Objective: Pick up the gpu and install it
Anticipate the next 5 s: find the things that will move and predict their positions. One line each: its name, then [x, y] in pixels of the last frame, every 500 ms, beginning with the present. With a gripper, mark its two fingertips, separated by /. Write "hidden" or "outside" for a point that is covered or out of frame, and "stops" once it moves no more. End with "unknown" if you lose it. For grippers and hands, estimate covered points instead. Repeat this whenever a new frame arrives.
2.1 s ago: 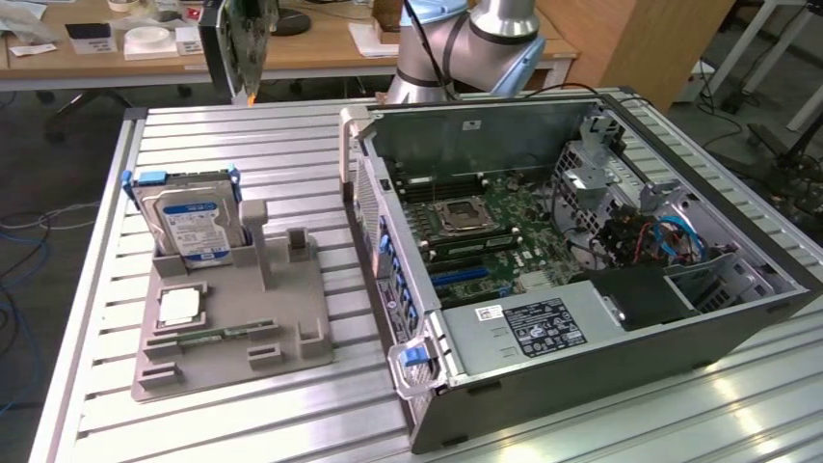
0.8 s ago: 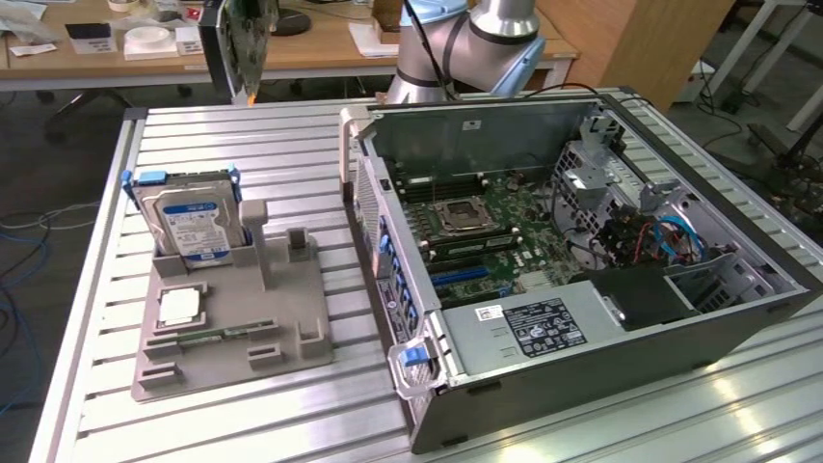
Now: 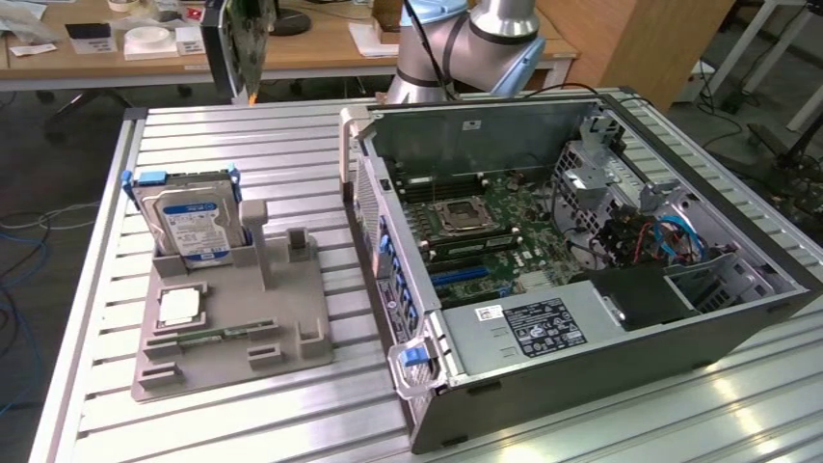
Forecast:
graphics card with black fan: [239, 41] [239, 41] [239, 41] [239, 41] [240, 40] [247, 39] [258, 38] [282, 38] [307, 37] [334, 36] [361, 35]
gripper: [252, 14]/[225, 13] [253, 14]/[225, 13] [252, 14]/[225, 13] [253, 15]/[225, 14] [254, 17]/[226, 17] [255, 17]/[227, 17] [270, 18]/[242, 17] [293, 18]/[267, 18] [318, 19]/[293, 19] [342, 19]/[317, 19] [369, 19]/[344, 19]

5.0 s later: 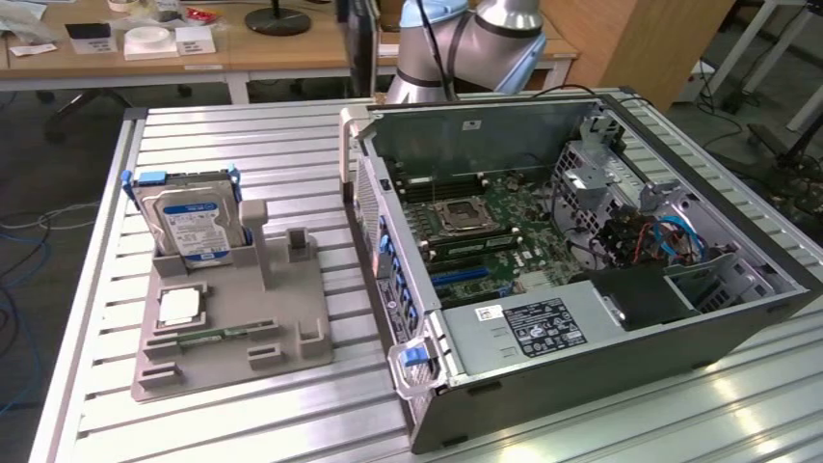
graphics card with black fan: [361, 35] [390, 33] [420, 33] [448, 32] [476, 31] [496, 30] [515, 30] [530, 30] [531, 30] [547, 29] [565, 28]
gripper: [369, 19]/[344, 19] [398, 20]/[374, 19] [427, 19]/[404, 19] [454, 19]/[432, 19] [480, 19]/[459, 19] [505, 19]/[484, 18] [527, 19]/[507, 18] [539, 19]/[520, 18] [539, 19]/[520, 18] [553, 19]/[535, 18] [575, 19]/[556, 18]

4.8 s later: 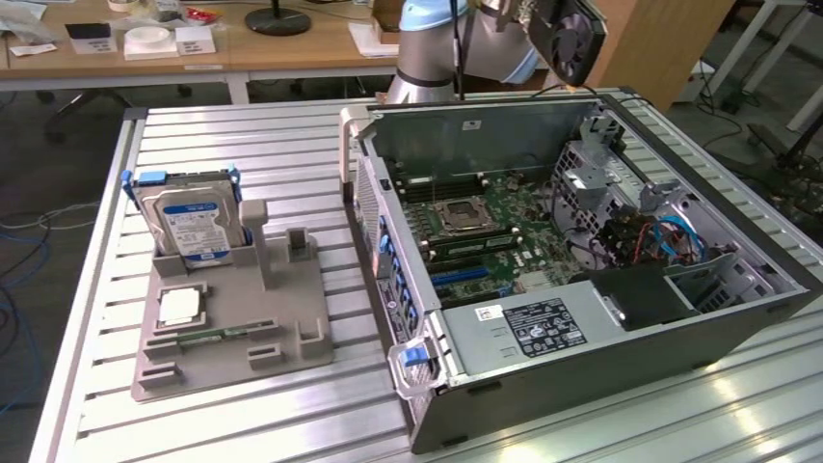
graphics card with black fan: [557, 28] [577, 28] [596, 27] [616, 27] [628, 27] [633, 28] [636, 29] [642, 30] [647, 32] [651, 36] [647, 43]
gripper: [566, 19]/[548, 18] [585, 19]/[567, 18] [606, 19]/[589, 19] [627, 20]/[610, 19] [640, 20]/[623, 20] [647, 20]/[630, 20] [647, 20]/[630, 20] [653, 22]/[637, 21] [662, 25]/[646, 24] [663, 30]/[647, 30] [658, 40]/[643, 40]

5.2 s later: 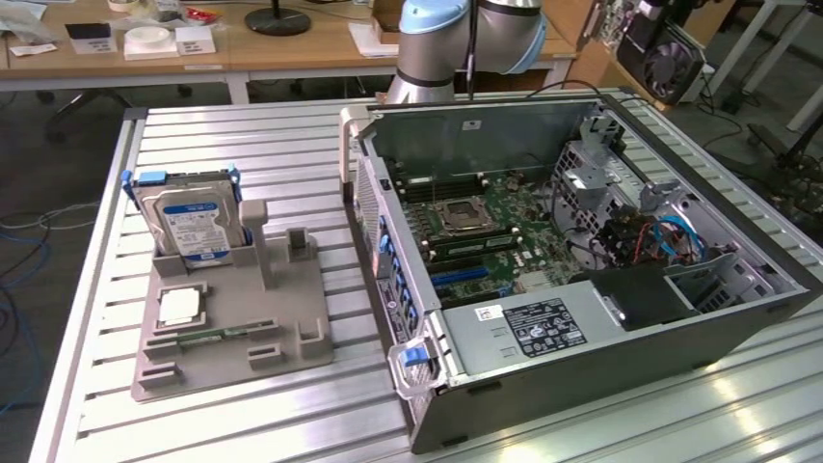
graphics card with black fan: [646, 46] [642, 55] [639, 60] [637, 63] [635, 68] [633, 72] [631, 75] [629, 79] [628, 82] [626, 87] [625, 90]
gripper: [656, 43]/[641, 43] [652, 53]/[637, 53] [649, 60]/[634, 60] [648, 60]/[634, 60] [645, 66]/[631, 66] [644, 69]/[629, 69] [644, 70]/[629, 70] [640, 78]/[625, 78] [638, 81]/[623, 82] [637, 86]/[623, 87] [637, 91]/[623, 92]

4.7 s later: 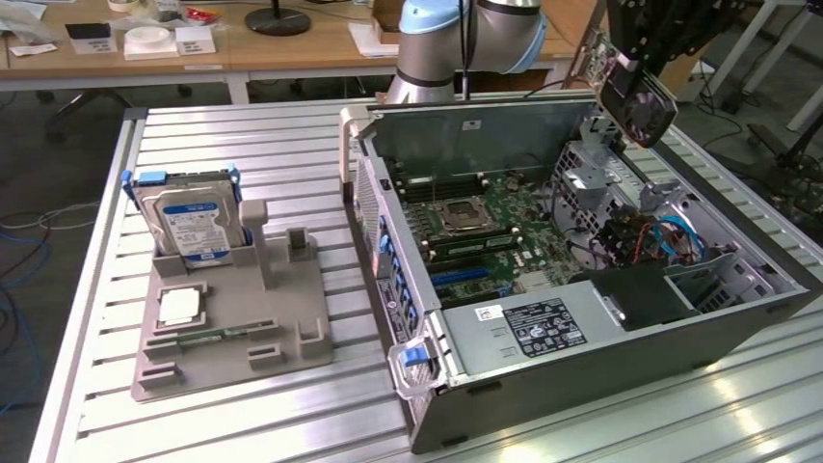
graphics card with black fan: [625, 89] [625, 90] [626, 91] [627, 92] [627, 94] [625, 96] [624, 99] [623, 101] stops
gripper: [636, 89]/[622, 89] [637, 91]/[623, 92] [639, 92]/[625, 92] [640, 93]/[626, 94] [638, 96]/[624, 97] [638, 98]/[624, 98] [635, 102]/[621, 103] stops

